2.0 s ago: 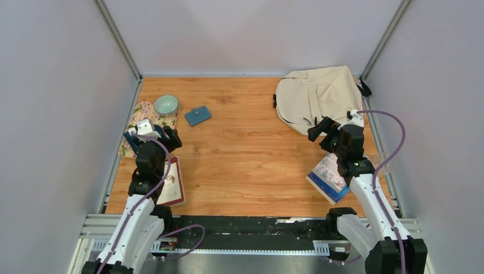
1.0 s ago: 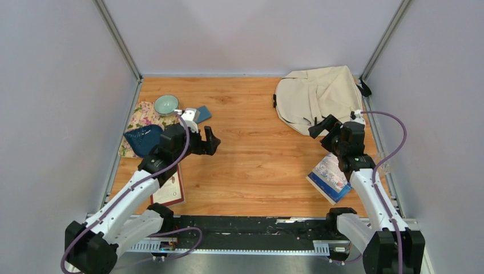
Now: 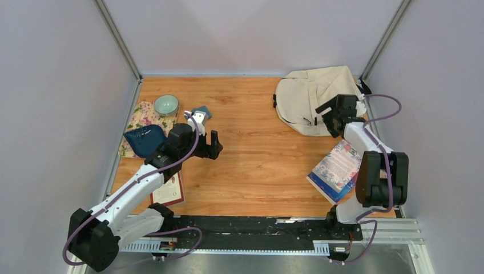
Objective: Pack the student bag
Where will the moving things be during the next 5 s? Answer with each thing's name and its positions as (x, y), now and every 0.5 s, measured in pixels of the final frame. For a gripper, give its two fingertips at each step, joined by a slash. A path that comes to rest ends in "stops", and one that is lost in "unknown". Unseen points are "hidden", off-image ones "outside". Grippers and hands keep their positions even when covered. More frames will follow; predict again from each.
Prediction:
cream backpack: (318, 101) (318, 101) (318, 101) (318, 101) (316, 100) (299, 105) (268, 118) (254, 126) stops
robot's left gripper: (205, 142)/(222, 146) (203, 143)/(221, 148) (203, 142)/(221, 147) (204, 143)/(221, 149) (204, 144)/(222, 149) (203, 144)/(221, 148) (211, 142)/(227, 146) (235, 152)/(250, 154) (236, 156)/(251, 155) (245, 155)/(254, 153) (247, 157)/(251, 157)
robot's right gripper: (319, 111)/(329, 127) (339, 96)/(351, 112) (345, 111)/(358, 127) (336, 122)/(348, 137) (342, 126)/(342, 126) (326, 110)/(326, 110) (286, 142)/(286, 142) (283, 148)/(283, 148) stops

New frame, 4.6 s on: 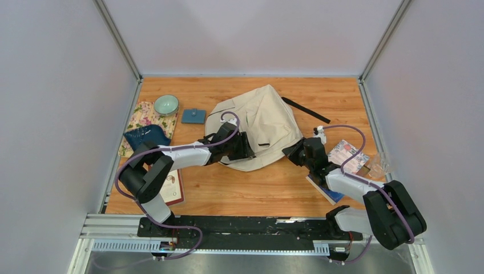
robot's left gripper: (245, 155)/(254, 154) (247, 158)/(251, 157) (247, 159)/(251, 159) (250, 158)/(250, 158) (243, 161)/(243, 161) (236, 163)/(236, 163) (238, 163)/(238, 163) stops
robot's right gripper: (283, 149)/(283, 149) (282, 150)/(282, 150) (282, 150)/(282, 150) (282, 150)/(282, 150) (290, 148)/(290, 148) (286, 141)/(296, 149) (289, 144)/(299, 152) (262, 162)/(272, 170) (247, 161)/(257, 170) (247, 162)/(253, 169) (252, 163)/(252, 163)

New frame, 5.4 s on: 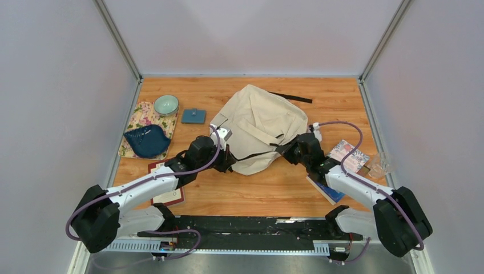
cream backpack: (258, 129) (255, 133) (256, 135) (259, 136) (262, 137) (256, 142) (252, 145) (253, 145) (255, 145) stops
robot's left gripper: (235, 160)/(235, 160) (233, 167)/(233, 167) (238, 166)/(238, 166) (240, 169)/(240, 169) (239, 163)/(239, 163) (225, 177)/(225, 177) (228, 177)/(228, 177) (236, 175)/(236, 175) (237, 174)/(237, 174) (230, 169)/(230, 169) (208, 168)/(208, 168)
robot's right gripper: (278, 148)/(278, 148) (277, 149)/(287, 156) (257, 172)/(266, 181) (251, 165)/(257, 176) (264, 165)/(264, 165) (276, 169)/(280, 173) (266, 175)/(273, 185) (250, 173)/(258, 183) (250, 170)/(256, 179) (257, 170)/(257, 170) (261, 176)/(261, 176)

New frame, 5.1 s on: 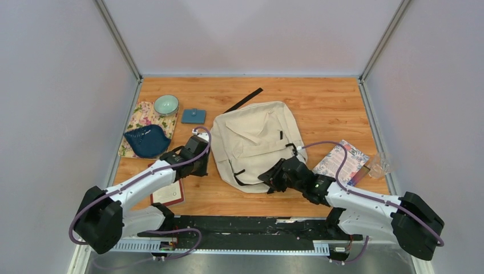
floral-cover book: (340, 165) (340, 165) (340, 165) (340, 165) (340, 165) (340, 165) (338, 159) (337, 155) (317, 142) (284, 117) (270, 107)
robot's left gripper: (204, 170)/(204, 170) (189, 166)/(206, 169) (200, 165)/(216, 168) (267, 128)/(280, 134) (297, 138)/(307, 144) (308, 145)/(316, 150) (314, 153)/(321, 156) (318, 156)/(318, 156) (305, 148)/(306, 148) (264, 129)/(266, 129) (252, 125)/(253, 125)
robot's right gripper: (259, 177)/(262, 179) (248, 168)/(258, 172) (292, 162)/(307, 172) (333, 159)/(345, 176) (341, 168)/(349, 187) (337, 168)/(345, 185) (330, 162)/(339, 178) (328, 160)/(336, 174) (325, 152)/(333, 166) (309, 145)/(313, 156) (262, 149)/(269, 158)

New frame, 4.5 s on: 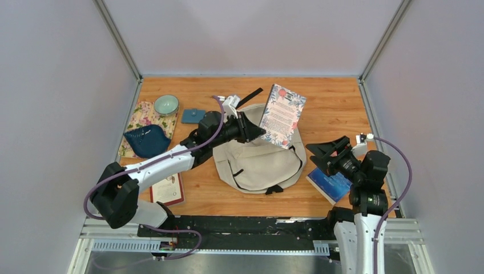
floral-cover book: (282, 116) (269, 107) (258, 100) (256, 102) (254, 102) (252, 105) (254, 107) (261, 115) (260, 126) (255, 131) (251, 130)
robot's left gripper: (263, 130)/(265, 130) (251, 124)/(252, 124) (247, 121)/(248, 120) (245, 121)/(245, 120) (245, 124)/(246, 122) (244, 128)/(244, 126) (247, 131)/(247, 129) (250, 136)/(253, 134) (258, 133)/(259, 131) (258, 136)/(258, 135) (254, 134)/(254, 132)
robot's right gripper: (307, 145)/(310, 156) (262, 147)/(269, 157) (261, 130)/(262, 140) (259, 124)/(260, 135) (261, 118)/(261, 129) (261, 119)/(261, 126) (263, 123)/(264, 124) (272, 129)/(273, 131) (272, 142)/(272, 143) (274, 142)/(278, 148) (265, 150)/(270, 158)

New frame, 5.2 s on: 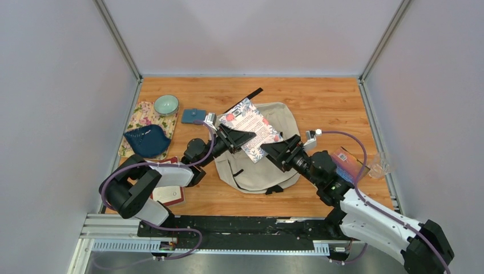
floral-cover book: (251, 130) (254, 135) (302, 139) (322, 149) (326, 153) (327, 156) (327, 161) (317, 170) (299, 165) (282, 159) (264, 153)
robot's left gripper: (255, 134)/(255, 133) (258, 138)/(258, 136) (264, 147)/(270, 149) (262, 177)/(269, 188) (268, 174)/(275, 186) (271, 180)/(273, 182) (271, 174)/(271, 174) (269, 144)/(269, 144) (268, 136)/(268, 136) stops
robot's right gripper: (262, 145)/(266, 153) (263, 144)/(264, 146) (303, 150)/(305, 152) (326, 158)/(329, 161) (326, 163)/(329, 165) (325, 165)/(328, 168) (326, 169)/(329, 172) (321, 178)/(323, 181) (294, 176)/(295, 179) (276, 159)/(277, 162) (263, 146)/(264, 149)

